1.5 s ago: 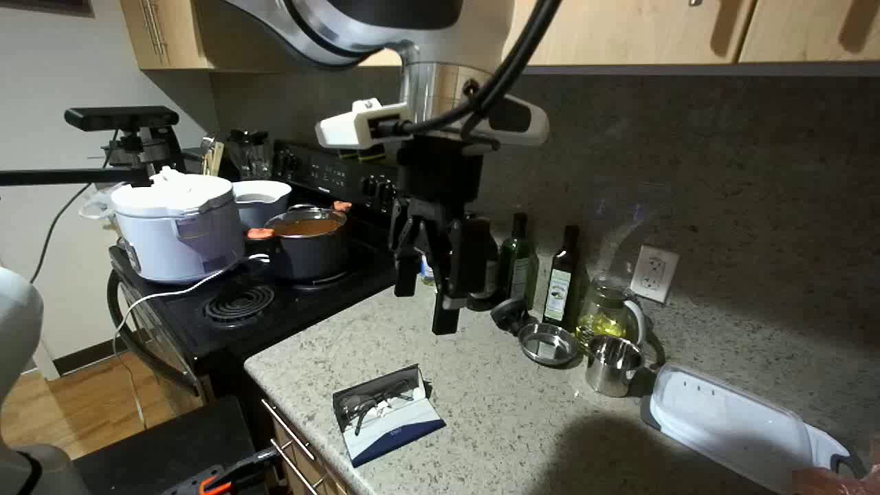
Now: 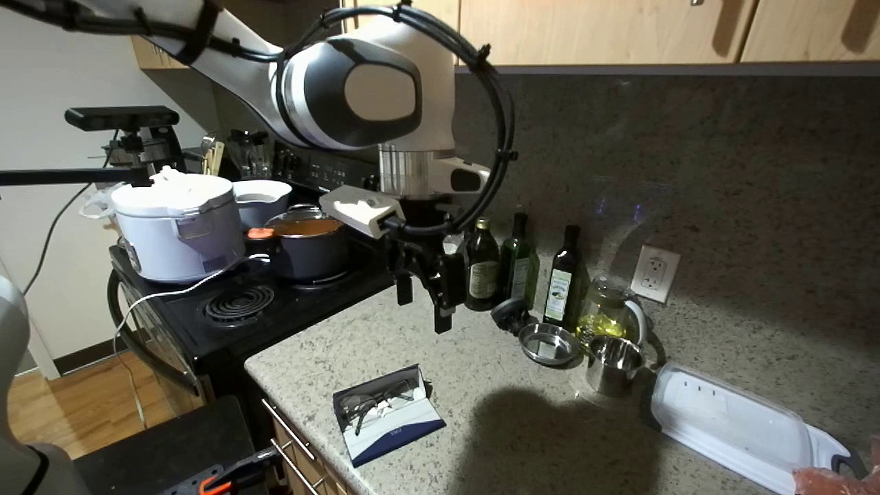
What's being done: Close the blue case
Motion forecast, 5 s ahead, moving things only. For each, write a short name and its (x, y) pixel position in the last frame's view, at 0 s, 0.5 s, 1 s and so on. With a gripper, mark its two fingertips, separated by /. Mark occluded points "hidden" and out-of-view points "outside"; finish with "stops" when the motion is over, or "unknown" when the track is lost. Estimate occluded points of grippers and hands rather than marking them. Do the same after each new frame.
gripper: (443, 327)/(407, 303) (439, 341)/(405, 315) (438, 344)/(405, 317) (426, 370)/(399, 337) (406, 406)/(385, 365) (391, 435)/(370, 394) (402, 452)/(382, 416) (408, 453)/(390, 422) (409, 441)/(402, 432) (409, 436)/(408, 436) (409, 449)/(399, 433)

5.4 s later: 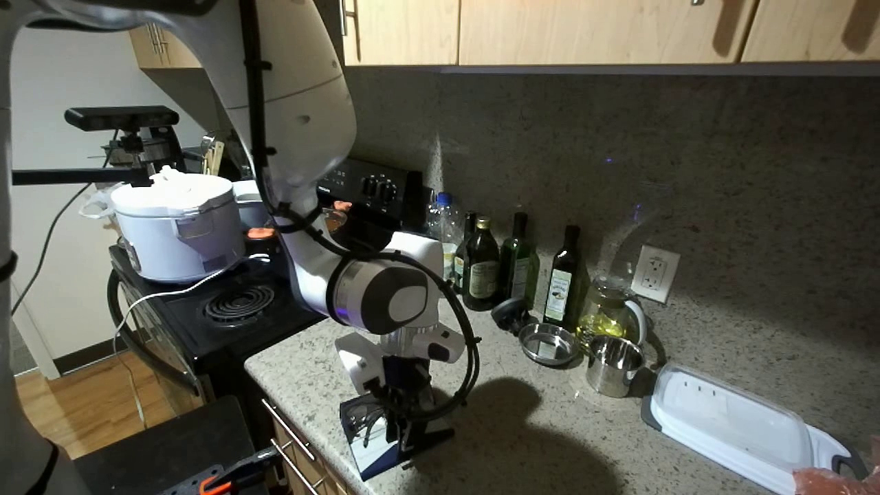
blue glasses case: (393, 425) (394, 428) (394, 431) (394, 434) (393, 437) (394, 440) (395, 443) (395, 443) (395, 440) hidden hidden
gripper: (405, 457)/(393, 438) (397, 452)/(397, 452) (403, 460)/(396, 442) (403, 472)/(396, 433) (402, 472)/(395, 430) (398, 481)/(389, 437) (395, 483)/(387, 439) (394, 480)/(389, 450) (393, 466)/(390, 454) (395, 444)/(394, 441) (397, 432)/(396, 428)

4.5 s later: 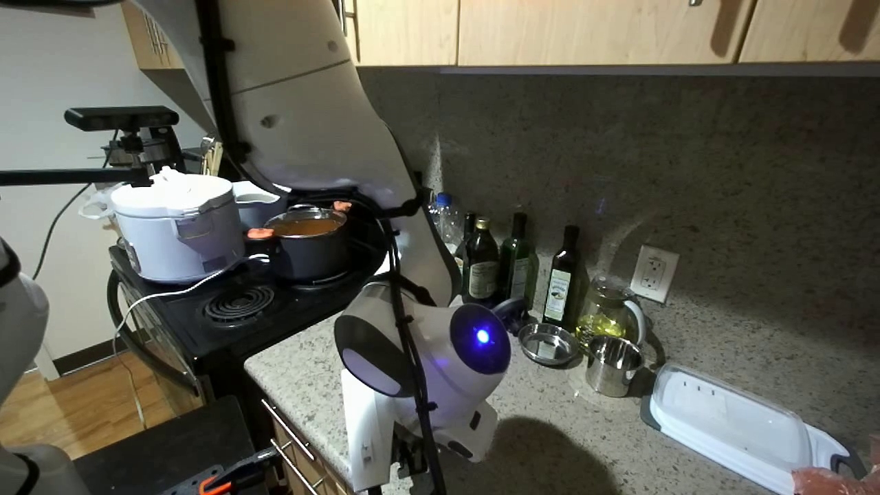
gripper: (395, 444)/(394, 441) (397, 433)/(396, 429) (396, 412)/(395, 410) (395, 396)/(393, 394) (397, 404)/(395, 402) (399, 405)/(397, 403) (397, 400)/(395, 399) (395, 395)/(393, 393) (394, 402)/(393, 401) (394, 398)/(390, 395) (403, 394)/(384, 382)

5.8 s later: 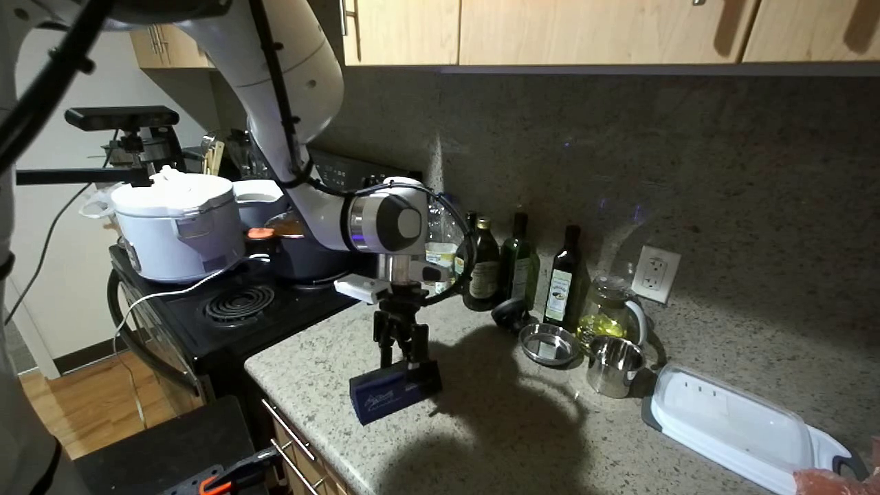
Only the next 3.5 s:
gripper: (410, 379)/(387, 366) (408, 359)/(385, 347) (399, 365)/(376, 352) (395, 392)/(374, 378) (387, 395)/(380, 390) (390, 394)/(379, 387) (405, 375)/(379, 359) (406, 351)/(378, 337)

